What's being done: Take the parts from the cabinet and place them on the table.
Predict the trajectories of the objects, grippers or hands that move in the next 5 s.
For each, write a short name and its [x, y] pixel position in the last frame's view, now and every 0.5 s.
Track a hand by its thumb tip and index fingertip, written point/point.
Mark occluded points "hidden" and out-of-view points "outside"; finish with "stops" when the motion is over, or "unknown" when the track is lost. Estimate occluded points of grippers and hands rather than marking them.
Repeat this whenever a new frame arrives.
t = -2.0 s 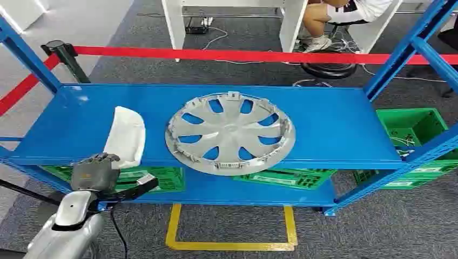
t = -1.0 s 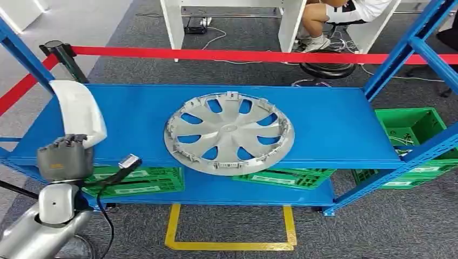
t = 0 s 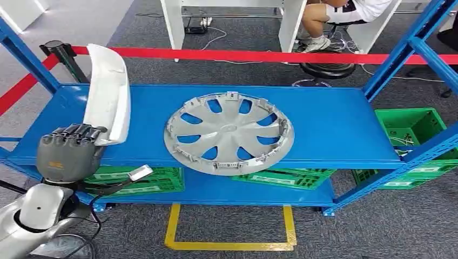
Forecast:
white curved plastic cover: [107, 98] [106, 99] [107, 105] [99, 108] [97, 114] [86, 120] [54, 130] [36, 134] [31, 133] stops
left robot hand: [102, 137]/[105, 129] [102, 136]/[104, 129] [103, 142]/[106, 135] [94, 145]/[97, 137] [93, 150]/[97, 143] [79, 159]/[83, 152] [51, 170]/[52, 162] [34, 173]/[31, 166] [29, 172]/[19, 166] stops

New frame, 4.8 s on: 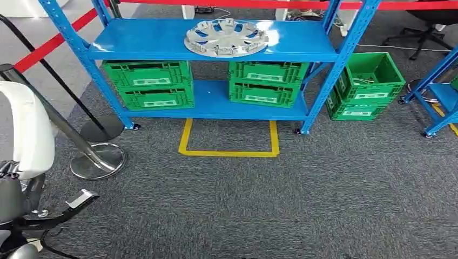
white curved plastic cover: [30, 132] [28, 132] [25, 132] [21, 131] [22, 129] [7, 133] [1, 134] hidden hidden hidden hidden
left robot hand: [29, 171]/[18, 165] [27, 172]/[16, 166] [25, 172]/[13, 166] [24, 171]/[9, 166] [25, 170]/[9, 165] [14, 171]/[2, 167] [2, 173]/[0, 171] outside outside outside outside
standing person's hand: outside outside outside outside outside outside [81, 117]/[75, 119] [107, 109]/[101, 111] [162, 97]/[156, 97] [198, 94]/[192, 94] [242, 97]/[237, 95]

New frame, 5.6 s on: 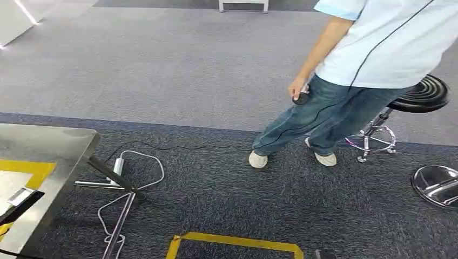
white curved plastic cover: hidden hidden hidden hidden hidden hidden hidden [18, 141] [30, 144] [30, 153] [14, 160]
left robot hand: outside outside outside outside outside outside outside [18, 176]/[15, 165] [28, 178]/[24, 166] [28, 183]/[20, 172] [15, 190]/[3, 179]
standing person's hand: [296, 99]/[291, 97] [342, 112]/[338, 109] [388, 125]/[385, 122] [429, 144]/[425, 140] outside outside outside outside outside outside outside

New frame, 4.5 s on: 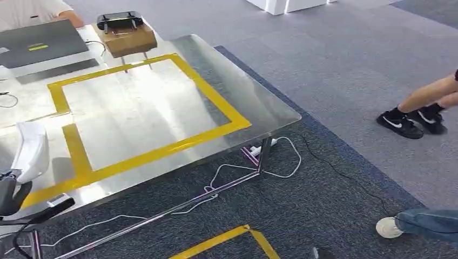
white curved plastic cover: [30, 153] [14, 160] [37, 166] [60, 172] [53, 170] [52, 168] [53, 166] [68, 155] [101, 141] [148, 133] [195, 125]
left robot hand: [28, 183]/[20, 172] [15, 190]/[3, 179] [12, 195]/[1, 181] [9, 200]/[0, 184] [16, 199]/[0, 185] [4, 198]/[0, 186] outside outside outside outside [13, 200]/[0, 182]

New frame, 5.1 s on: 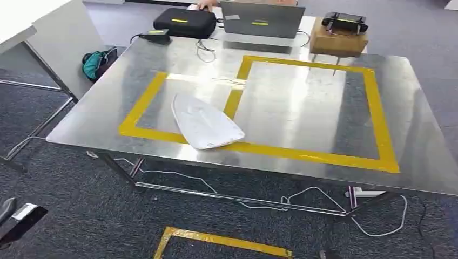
white curved plastic cover: [204, 124] [242, 129] [280, 133] [319, 140] [361, 153] [398, 172] [423, 190] [448, 212] hidden hidden hidden
left robot hand: [13, 200]/[0, 182] [14, 200]/[0, 182] [14, 201]/[0, 181] [20, 200]/[0, 179] [44, 194]/[2, 173] [66, 196]/[22, 175] [61, 206]/[17, 185] [47, 212]/[3, 193] [50, 220]/[9, 207] [59, 229]/[20, 223] [67, 238]/[32, 237]

